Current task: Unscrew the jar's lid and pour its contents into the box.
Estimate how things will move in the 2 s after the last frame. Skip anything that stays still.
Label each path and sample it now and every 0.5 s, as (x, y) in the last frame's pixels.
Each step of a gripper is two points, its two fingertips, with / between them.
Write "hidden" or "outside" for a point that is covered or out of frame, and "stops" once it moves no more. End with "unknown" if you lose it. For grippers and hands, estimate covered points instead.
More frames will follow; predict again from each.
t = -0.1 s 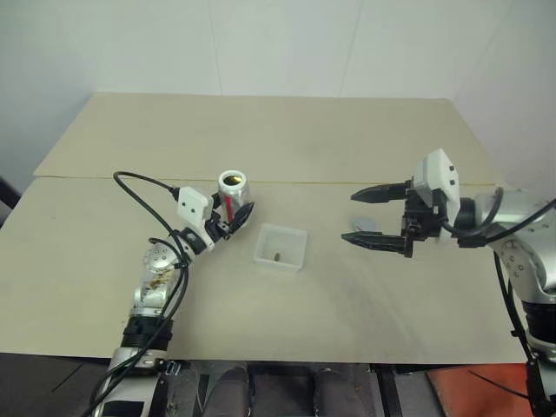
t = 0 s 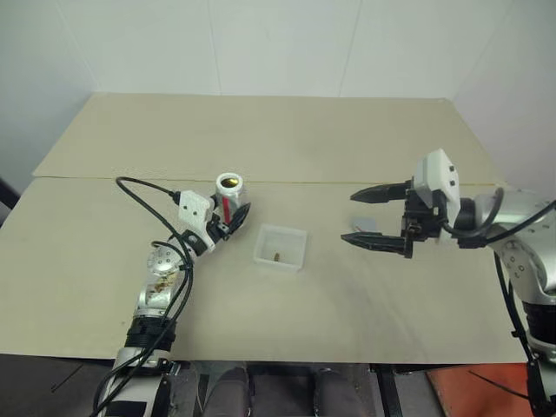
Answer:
silver jar with red stripe: (233, 200) (227, 205) (223, 208) stops
left gripper: (223, 192)/(250, 202) (219, 201)/(246, 214) (213, 214)/(239, 231) (196, 216)/(214, 246) (179, 203)/(189, 243)
right gripper: (350, 198)/(341, 236) (351, 199)/(341, 237) (352, 202)/(342, 240) (357, 209)/(348, 246) (365, 213)/(354, 249)

